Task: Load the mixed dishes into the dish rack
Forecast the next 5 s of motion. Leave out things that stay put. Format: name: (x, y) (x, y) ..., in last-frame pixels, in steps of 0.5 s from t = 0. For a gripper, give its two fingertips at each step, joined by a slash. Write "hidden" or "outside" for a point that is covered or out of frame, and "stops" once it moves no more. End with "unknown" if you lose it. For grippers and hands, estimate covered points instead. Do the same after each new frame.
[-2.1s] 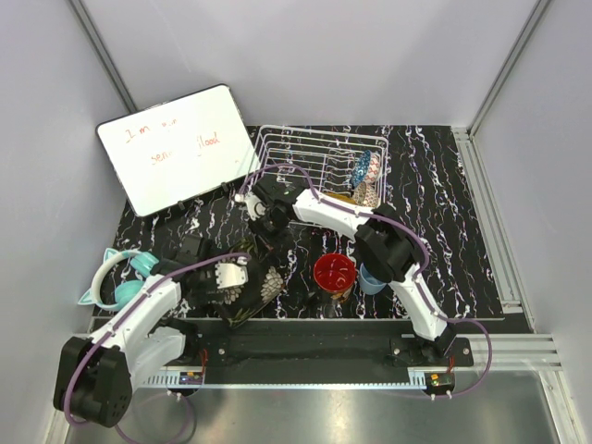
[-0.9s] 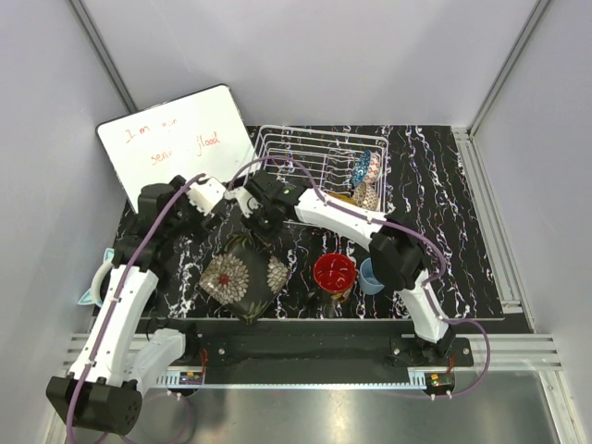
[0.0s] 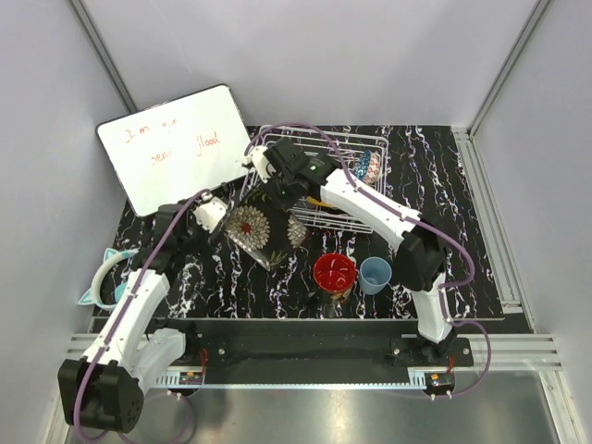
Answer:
black floral square plate: (265, 227) (275, 187) (316, 133) (331, 123) (338, 125) (340, 134) (343, 139) (346, 142) (347, 142) (347, 141) (345, 138)
robot's left gripper: (184, 224)/(210, 243) (187, 232)/(212, 251) (189, 241)/(213, 259) (190, 248)/(213, 267) stops
robot's right gripper: (278, 204)/(278, 204) (290, 164)/(290, 164) (339, 116)/(339, 116) (355, 97)/(355, 97) (350, 108)/(350, 108) (344, 105)/(344, 105) (333, 113)/(333, 113) (336, 130)/(336, 130) (332, 128)/(332, 128) (331, 127)/(331, 127) (337, 118)/(337, 118)

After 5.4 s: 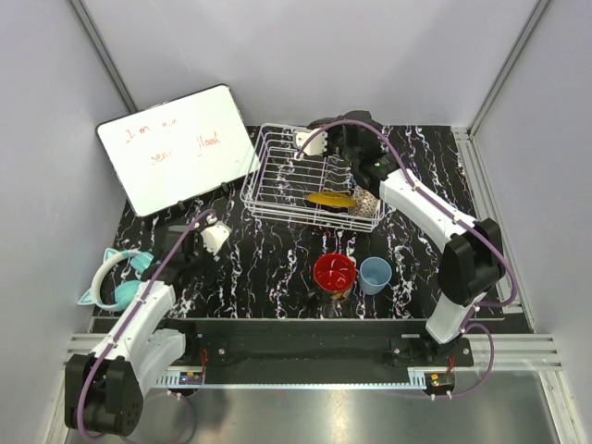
black floral square plate: (344, 135) (349, 137) (350, 137) (351, 138) (351, 140) (351, 142) (351, 145) (351, 148) stops
robot's left gripper: (188, 250)/(212, 268) (188, 250)/(212, 268) (188, 251)/(212, 268) (188, 251)/(212, 268) (189, 231)/(214, 249) (200, 180)/(223, 201) (197, 185)/(220, 206) (193, 189)/(216, 210) (190, 190)/(214, 211) (181, 193)/(208, 212) (175, 206)/(203, 222)
robot's right gripper: (339, 116)/(339, 116) (344, 120)/(344, 120) (343, 121)/(343, 121) (347, 121)/(347, 121) (352, 127)/(352, 127) (352, 134)/(352, 134) (339, 142)/(341, 134) (339, 151)/(346, 130) (336, 145)/(356, 118) (303, 199)/(314, 182) (284, 211)/(293, 196)

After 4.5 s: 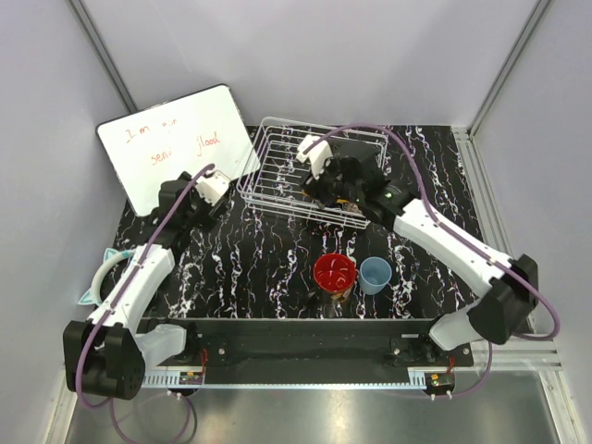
black floral square plate: (351, 148) (352, 151) (353, 156) (356, 161) (368, 175) (372, 179) (372, 180) (371, 183) stops
white wire dish rack: (313, 172) (315, 175) (318, 179) (321, 184) (331, 194) (334, 197) (334, 198) (334, 202) (336, 208) stops
yellow plate: (327, 194) hidden hidden hidden (345, 224) (345, 224) (346, 225) (348, 228) (352, 234) stops
robot's left gripper: (183, 193)/(210, 212) (176, 206)/(203, 222) stops
robot's right gripper: (306, 191)/(318, 175) (285, 211)/(294, 195) (279, 211)/(285, 203) (293, 221)/(294, 220) (300, 240)/(308, 228) (282, 215)/(294, 199) (270, 215)/(281, 203) (273, 235)/(282, 223) (269, 215)/(284, 197) (317, 218)/(341, 205) (314, 251)/(330, 245)

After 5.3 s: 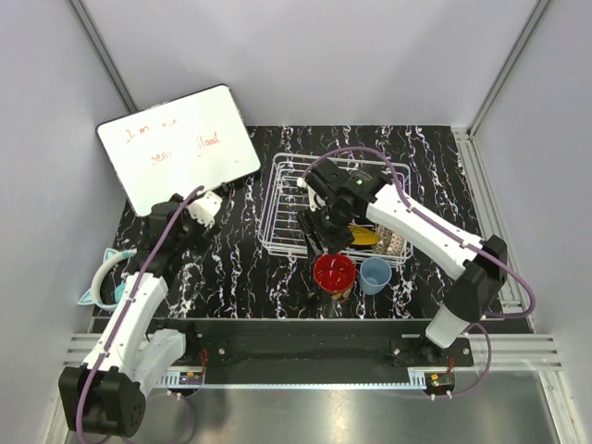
black skull mug with red interior: (333, 277) (333, 277) (328, 274) (325, 272) (297, 242) (287, 190) (287, 153) (275, 151) (270, 138) (275, 129) (275, 124)
robot's left gripper: (178, 214)/(205, 232) (175, 211)/(203, 229) (176, 213)/(204, 231) (179, 214)/(206, 232) (168, 201)/(202, 219) (210, 182)/(232, 192) (235, 207)/(244, 214) (252, 179)/(258, 185) (266, 178)/(271, 180) (278, 172)/(282, 170) (280, 167)/(283, 160)
robot's right gripper: (311, 262)/(328, 256) (311, 272)/(328, 266) (307, 286)/(318, 280) (312, 283)/(315, 281) (284, 253)/(285, 252) (269, 208)/(270, 206) (281, 165)/(282, 163) (264, 165)/(265, 164) (259, 146)/(260, 145) (269, 139)/(270, 138) (268, 134)/(269, 133)

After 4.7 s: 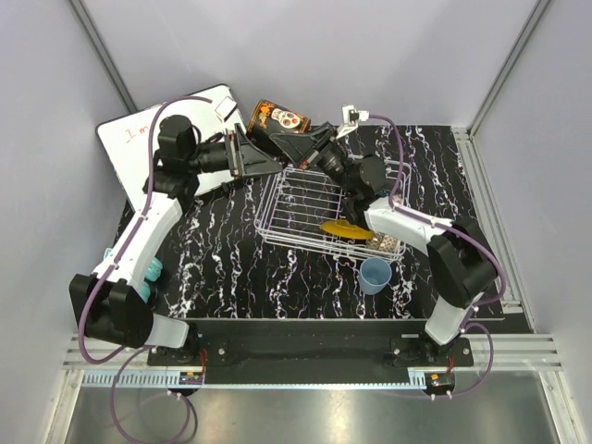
black skull mug with red interior: (278, 126) (274, 123) (262, 117) (263, 119) (263, 120) (253, 121) (263, 139) (280, 155) (281, 155) (287, 156) (303, 161)
robot's left gripper: (280, 170)/(284, 166) (279, 166)/(281, 160) (269, 159)/(269, 157) (265, 152)/(265, 151) (261, 161)/(260, 160) (251, 152)/(252, 151) (259, 174)/(262, 175) (266, 181)/(270, 182) (266, 183)/(269, 184) (272, 179)/(275, 180) (287, 181)/(290, 184)
robot's right gripper: (270, 135)/(271, 135) (264, 140)/(265, 139) (249, 141)/(250, 140) (243, 140)/(245, 134) (244, 161)/(249, 146) (261, 191)/(266, 176) (325, 200)/(343, 169) (361, 205)/(388, 190) (370, 215)/(398, 205) (370, 217)/(397, 209) (369, 222)/(396, 214)

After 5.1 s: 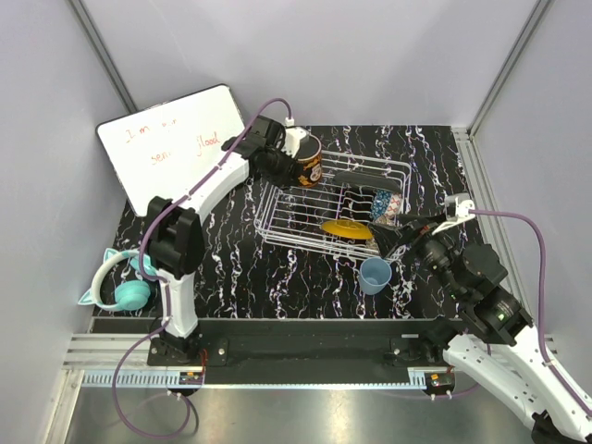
black skull mug with red interior: (304, 162) (306, 167) (309, 172) (309, 175) stops
light blue cup: (375, 276) (375, 276) (375, 276) (375, 276) (375, 276) (375, 276) (375, 276) (375, 276) (375, 276) (372, 273) (358, 254)
robot's left gripper: (287, 182)/(290, 184) (288, 192)/(291, 194) (290, 193)/(293, 195) (285, 193)/(297, 202) (273, 168)/(293, 184) (254, 199)/(274, 212) (255, 204)/(273, 216) (250, 211)/(268, 225) (250, 216)/(268, 230) (244, 206)/(263, 220) (249, 180)/(269, 193)
robot's right gripper: (370, 222)/(396, 214) (371, 223)/(398, 216) (369, 223)/(396, 216) (366, 224)/(393, 218) (348, 232)/(377, 227) (358, 255)/(383, 250) (362, 263)/(387, 261) (358, 266)/(382, 262) (356, 270)/(374, 267) (355, 285)/(359, 284) (343, 251)/(343, 251)

